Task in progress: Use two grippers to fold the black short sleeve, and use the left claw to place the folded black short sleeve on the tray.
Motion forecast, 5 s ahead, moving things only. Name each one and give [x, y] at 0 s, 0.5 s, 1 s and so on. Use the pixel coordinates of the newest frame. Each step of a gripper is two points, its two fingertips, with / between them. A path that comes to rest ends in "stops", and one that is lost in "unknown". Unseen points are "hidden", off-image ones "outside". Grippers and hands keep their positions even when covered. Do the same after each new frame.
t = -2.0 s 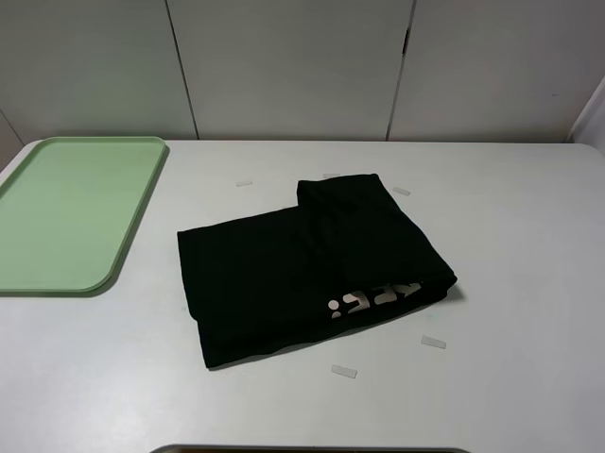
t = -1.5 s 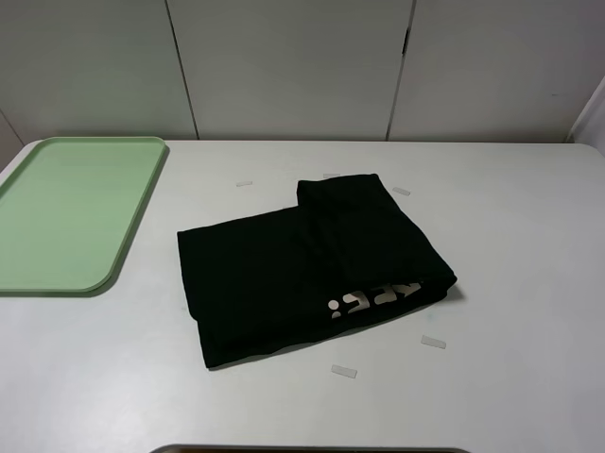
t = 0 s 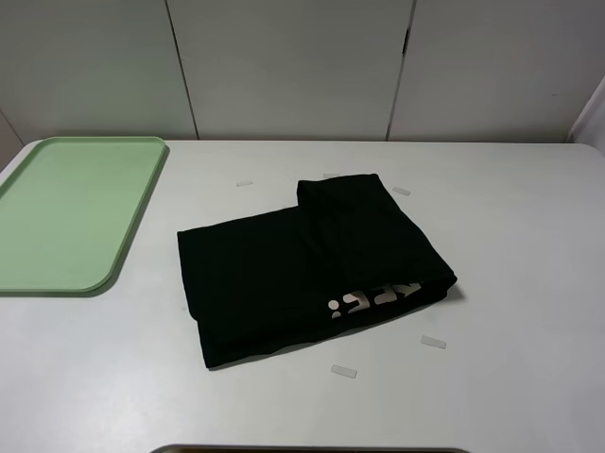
black short-sleeve shirt: [312, 270] [312, 270] [312, 270] [312, 270] [312, 270] [312, 270] [312, 270] [312, 270] [281, 273] [242, 277] [224, 276]
left gripper: outside outside outside outside [149, 221]/[90, 246] [206, 253]/[158, 291] [223, 272]/[178, 311] [225, 291]/[200, 313] [192, 284]/[177, 297] [151, 272]/[143, 278] [150, 253]/[144, 256]

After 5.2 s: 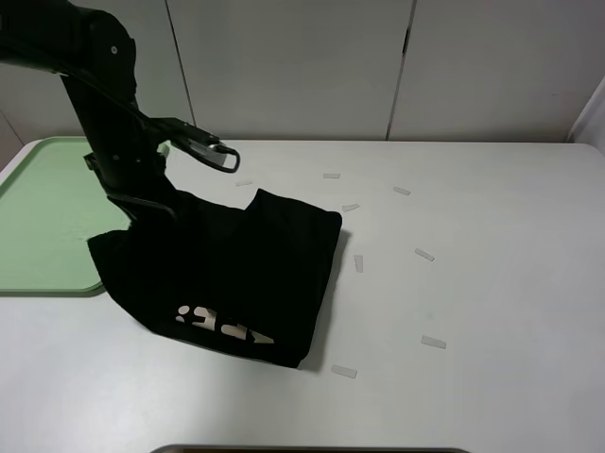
black short-sleeve shirt: [224, 274] [254, 279] [282, 281] [277, 271] [285, 274] [295, 287] [303, 288] [303, 284] [304, 280] stops
left gripper: [164, 243]/[159, 245] [241, 257]/[235, 259] [285, 263]/[279, 265] [257, 216]/[251, 218] [281, 233]/[275, 235] [315, 282]/[309, 284] [348, 303]/[340, 305] [394, 290]/[354, 295] [406, 246]/[354, 259] [350, 167]/[323, 195] [333, 182]/[311, 206]

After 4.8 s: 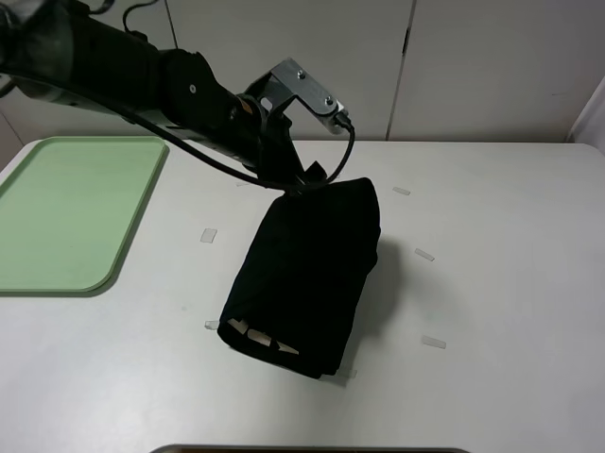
left gripper: [323, 173]/[301, 198] [353, 202]/[334, 223] [380, 207]/[359, 232] [368, 227]/[347, 252] [308, 283]/[293, 300] [325, 349]/[312, 362] [343, 322]/[330, 335] [347, 282]/[337, 292] [335, 286]/[327, 294] [320, 313]/[312, 320] [331, 282]/[324, 288]

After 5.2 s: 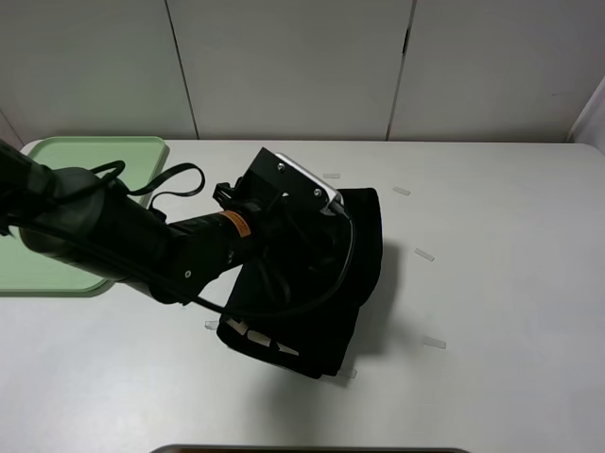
black short-sleeve shirt: [306, 280] [306, 281] [306, 281] [306, 281] [306, 281] [306, 281] [306, 281] [277, 267] [189, 221] [122, 204] [73, 205]
left gripper: [336, 269]/[328, 276] [362, 236]/[354, 242] [326, 235]/[300, 236] [291, 233]/[246, 229] [262, 242]/[206, 237] [264, 271]/[217, 279] [287, 276]/[250, 291] [258, 270]/[247, 279] [175, 233]/[169, 238] [102, 215]/[96, 220] [45, 216]/[39, 221]

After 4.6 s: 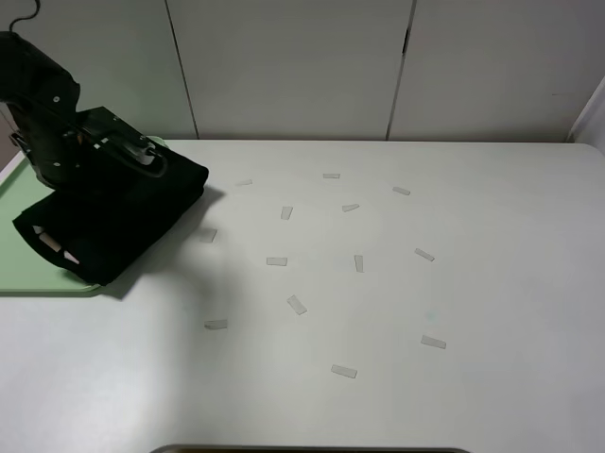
black short-sleeve shirt: [113, 203] [68, 206] [49, 217] stops
left gripper: [93, 213]/[87, 218] [38, 217]/[32, 222] [17, 236]/[11, 241] [23, 223]/[7, 236] [28, 210]/[2, 231] [24, 230]/[2, 246] [20, 245]/[2, 256] [16, 218]/[1, 230] outside outside outside

